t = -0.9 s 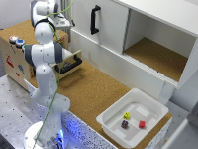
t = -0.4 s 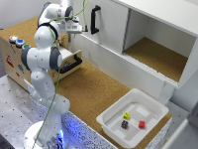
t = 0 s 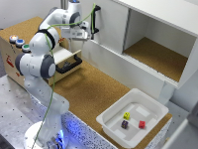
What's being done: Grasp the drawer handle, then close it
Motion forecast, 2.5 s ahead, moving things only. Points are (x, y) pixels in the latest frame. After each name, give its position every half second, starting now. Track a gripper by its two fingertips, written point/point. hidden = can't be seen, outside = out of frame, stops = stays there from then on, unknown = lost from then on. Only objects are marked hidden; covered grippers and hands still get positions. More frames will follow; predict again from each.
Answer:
gripper: (83, 43)/(72, 43) (94, 53)/(84, 50) (95, 68)/(86, 63) (88, 73)/(80, 67) (81, 69)/(76, 66) (75, 66)/(75, 66)

